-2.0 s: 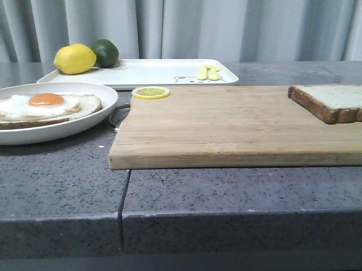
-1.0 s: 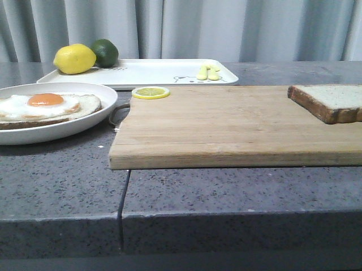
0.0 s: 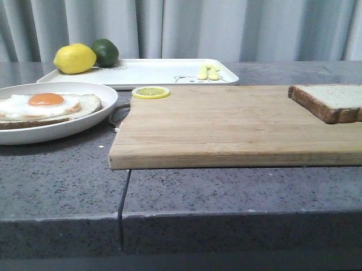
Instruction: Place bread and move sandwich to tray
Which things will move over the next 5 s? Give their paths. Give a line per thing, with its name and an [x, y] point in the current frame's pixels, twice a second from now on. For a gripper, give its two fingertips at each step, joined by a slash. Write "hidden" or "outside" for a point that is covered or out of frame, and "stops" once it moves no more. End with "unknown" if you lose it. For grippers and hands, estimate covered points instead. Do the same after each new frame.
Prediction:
plain bread slice: [334, 103] [334, 103] [334, 103] [333, 103] [332, 102] [330, 97] [305, 56] [207, 1] [136, 30] [69, 61] [45, 81]
robot's right gripper: outside outside outside outside outside outside outside outside outside [99, 37]/[105, 43] [94, 61]/[100, 67]

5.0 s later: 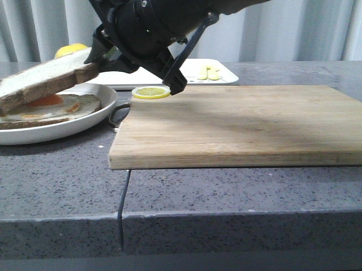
plain bread slice: [45, 81] [50, 87] [55, 89] stops
robot's right gripper: [94, 61]/[100, 67] [94, 66]/[108, 80] [90, 64]/[115, 89] [96, 34]/[125, 62] outside outside outside stops

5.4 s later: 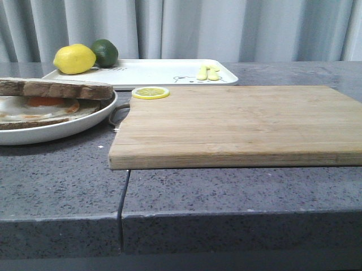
plain bread slice: [55, 89] [55, 89] [55, 89] [55, 89] [55, 89] [55, 89] [55, 88] [54, 86] [55, 84] [57, 79] [59, 16]
round white plate: [48, 114] [48, 114] [48, 114] [48, 114] [48, 114] [48, 114] [48, 113] [48, 112] [49, 110] [52, 107] [55, 45]
bread slice with fried egg: [45, 111] [45, 111] [45, 111] [45, 111] [45, 111] [45, 111] [45, 110] [45, 109] [46, 107] [49, 102] [51, 40]

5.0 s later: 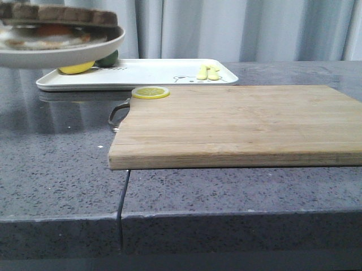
plain bread slice: [59, 16] [98, 11] [134, 26] [149, 38] [153, 50] [151, 51] [150, 54] stops
round white plate: [55, 45] [86, 32] [122, 44] [139, 55] [143, 67] [145, 68] stops
bread slice with fried egg: [51, 40] [86, 27] [125, 40] [141, 52] [146, 64] [147, 65] stops
robot's left gripper: outside [44, 4]/[46, 3] [101, 25]/[102, 24] [115, 31]/[116, 30] [120, 51]/[121, 50] [122, 52]/[123, 51] [123, 51]/[123, 50] [122, 53]/[127, 45] [117, 41]/[124, 31] [97, 19]/[105, 9] outside

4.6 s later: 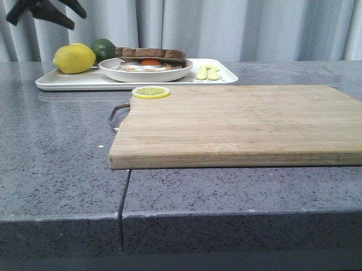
robot's left gripper: [94, 8]/outside outside outside outside outside outside outside outside outside outside outside

